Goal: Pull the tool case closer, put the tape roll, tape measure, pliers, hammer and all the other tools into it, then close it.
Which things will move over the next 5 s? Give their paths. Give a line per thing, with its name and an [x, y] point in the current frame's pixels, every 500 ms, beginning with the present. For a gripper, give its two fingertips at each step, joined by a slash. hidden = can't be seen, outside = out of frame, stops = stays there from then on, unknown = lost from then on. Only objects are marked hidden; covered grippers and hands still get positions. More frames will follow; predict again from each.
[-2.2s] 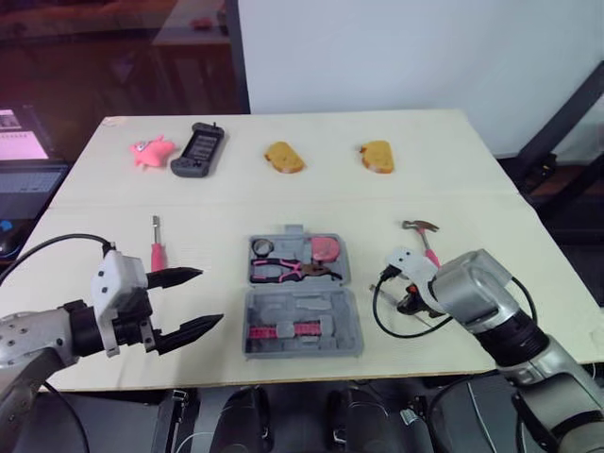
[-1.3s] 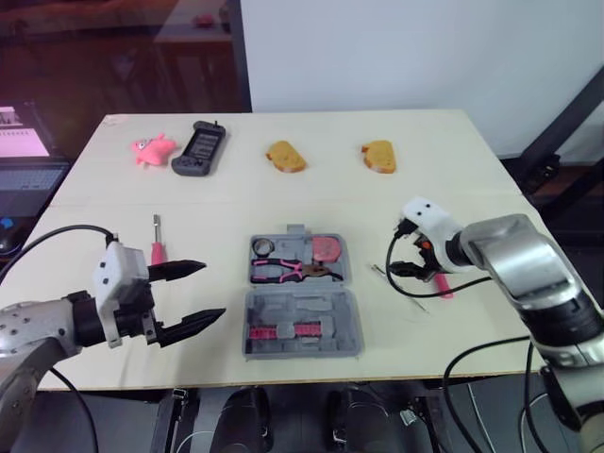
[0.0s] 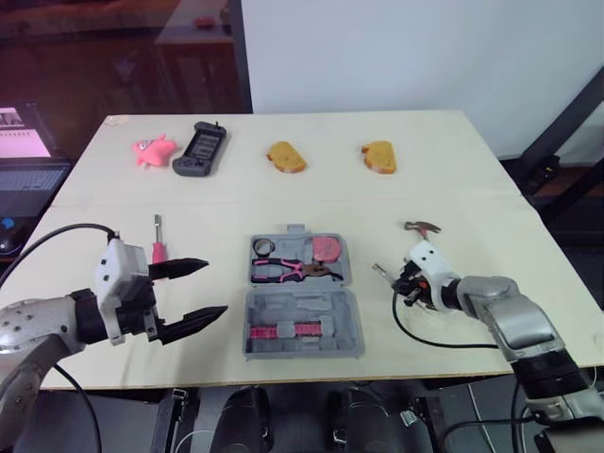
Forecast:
clear tester screwdriver: [398, 287] [388, 274] [346, 274] [303, 283] [296, 295] [294, 296] [289, 298] [287, 294] stops
left gripper: [209, 263]/[228, 307] [202, 272]/[220, 316] [178, 294]/[197, 338] [171, 306]/[193, 350] [170, 307]/[192, 349] [170, 309]/[192, 352] [171, 308]/[196, 351] [174, 304]/[198, 346] [177, 301]/[200, 343] stops
right gripper: [397, 281]/[393, 287] [386, 267]/[382, 274] [341, 269]/[341, 279] [302, 280]/[302, 290] [291, 292]/[290, 300] [288, 293]/[287, 301] [283, 294]/[282, 303] [277, 281]/[277, 301] [278, 279]/[279, 296] [281, 281]/[281, 290] [282, 286]/[282, 292]

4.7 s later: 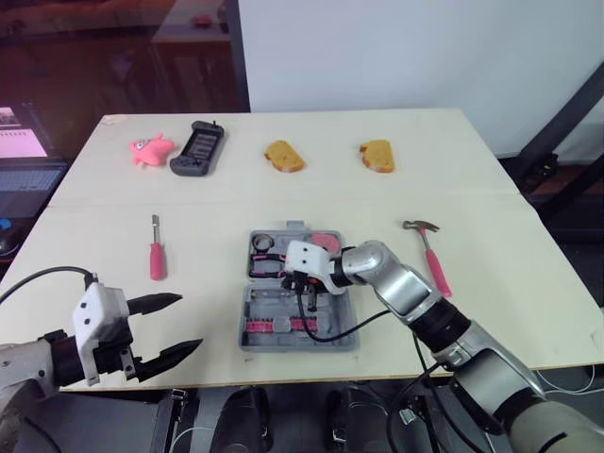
pink-handled hammer: [430, 256] [430, 256] [430, 256] [430, 256] [430, 256] [430, 256] [430, 256] [430, 256] [435, 257] [414, 287] [407, 290]
left gripper: [182, 296]/[203, 340] [180, 298]/[200, 341] [175, 284]/[194, 323] [129, 279]/[154, 310] [82, 273]/[114, 298] [80, 265]/[112, 290] [144, 253]/[168, 287] [208, 242]/[225, 284] [205, 244]/[224, 287] [215, 244]/[230, 288] [216, 248]/[231, 291]
right gripper: [282, 281]/[282, 288] [282, 290]/[281, 294] [300, 257]/[300, 266] [383, 251]/[369, 262] [466, 246]/[439, 257] [500, 240]/[469, 253] [461, 233]/[439, 249] [422, 226]/[410, 244] [426, 238]/[421, 244] [402, 266]/[396, 273] [395, 265]/[391, 272]

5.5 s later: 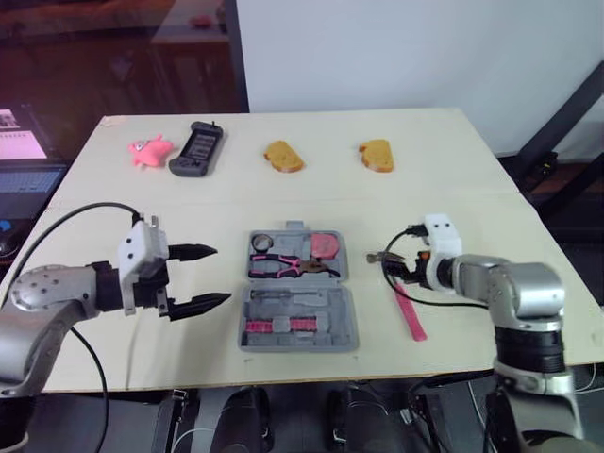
pink-handled hammer: [400, 293] [400, 293] [400, 293] [400, 293] [397, 286] [398, 281] [400, 281] [396, 284] stops
left gripper: [217, 251]/[231, 294] [205, 258]/[226, 298] [199, 264]/[223, 303] [197, 268]/[223, 307] [197, 267]/[224, 306] [205, 265]/[230, 304] [211, 265]/[234, 305] [210, 266]/[233, 306] [210, 257]/[231, 298] [217, 255]/[235, 296] [214, 259]/[232, 301]
right gripper: [389, 263]/[385, 271] [392, 252]/[399, 284] [390, 244]/[387, 271] [389, 248]/[379, 265] [389, 245]/[389, 263] [402, 264]/[401, 277] [409, 287]/[402, 295] [394, 286]/[386, 293] [417, 246]/[390, 272] [427, 286]/[395, 301] [413, 282]/[385, 298]

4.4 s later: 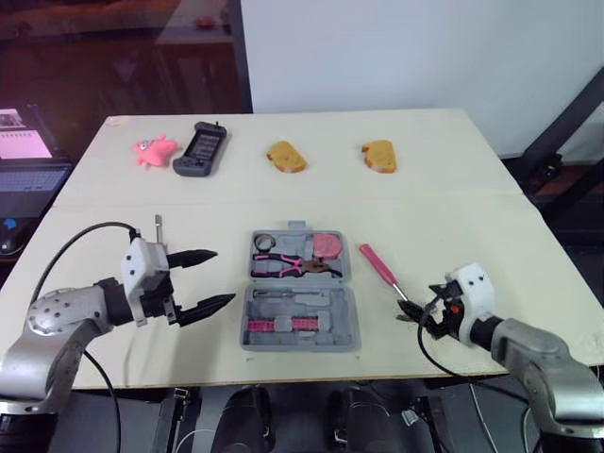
pink-handled hammer: [395, 284] [395, 284] [381, 276] [367, 268] [352, 265] [332, 280] [313, 296] [300, 306] [297, 307] stops
left gripper: [218, 254]/[236, 294] [215, 259]/[233, 300] [207, 262]/[226, 304] [200, 266]/[219, 308] [193, 271]/[213, 313] [188, 281]/[209, 323] [183, 290]/[205, 334] [181, 296]/[203, 340] [181, 294]/[202, 339] [182, 292]/[202, 338] [182, 287]/[202, 333]
right gripper: [429, 286]/[397, 301] [416, 284]/[386, 300] [402, 275]/[381, 288] [387, 265]/[377, 276] [372, 260]/[369, 269] [352, 275]/[350, 284] [332, 289]/[331, 298] [319, 298]/[318, 308] [316, 301]/[315, 310] [314, 299]/[312, 312] [296, 271]/[298, 299]

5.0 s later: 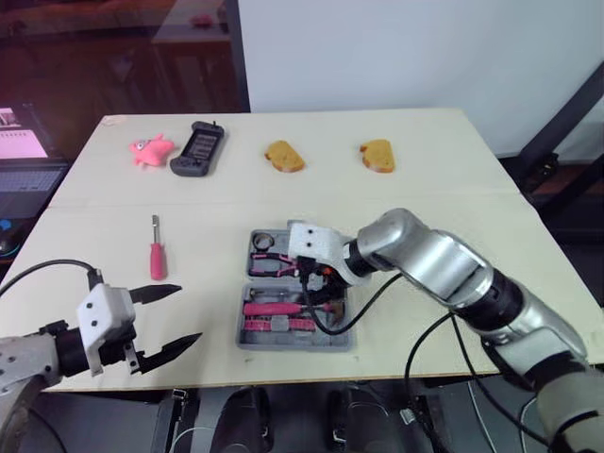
left gripper: [182, 287]/[202, 333] [186, 283]/[205, 329] [186, 285]/[205, 331] [186, 286]/[205, 332] [176, 281]/[197, 323] [123, 291]/[152, 321] [42, 322]/[81, 339] [29, 319]/[74, 319] [67, 266]/[108, 257] [122, 236]/[156, 233] [151, 234]/[177, 235]
right gripper: [296, 271]/[298, 299] [288, 287]/[287, 297] [289, 298]/[287, 304] [289, 302]/[287, 307] [310, 278]/[308, 293] [387, 265]/[378, 289] [482, 270]/[459, 294] [392, 230]/[386, 262] [346, 224]/[349, 269] [349, 217]/[347, 261] [352, 208]/[344, 249]

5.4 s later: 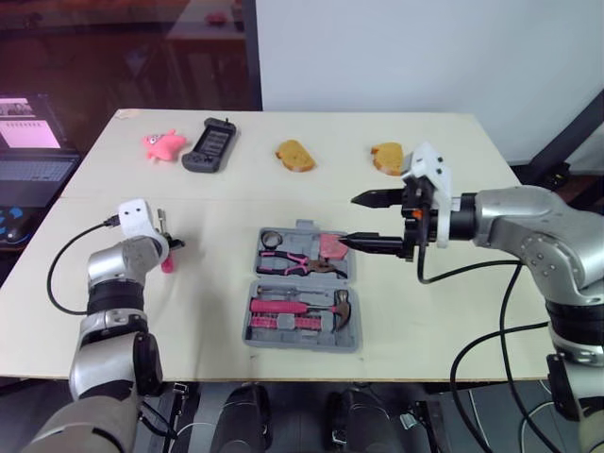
pink-handled screwdriver: [165, 244] [156, 252] [171, 270] [198, 296] [228, 309] [258, 322] [279, 328] [290, 334] [298, 334] stops
left gripper: [160, 243]/[179, 244] [155, 257]/[171, 262] [179, 260]/[186, 267] [201, 290]/[205, 303] [231, 303]/[234, 315] [261, 316]/[264, 328] [282, 323]/[284, 334] [295, 328]/[298, 339] [302, 329]/[305, 340] [291, 315]/[300, 337] [279, 301]/[293, 334]
right gripper: [351, 200]/[339, 240] [352, 199]/[338, 238] [347, 233]/[338, 273] [364, 261]/[359, 306] [373, 276]/[370, 325] [382, 290]/[382, 345] [386, 298]/[388, 355] [385, 297]/[386, 353] [387, 295]/[386, 351] stops

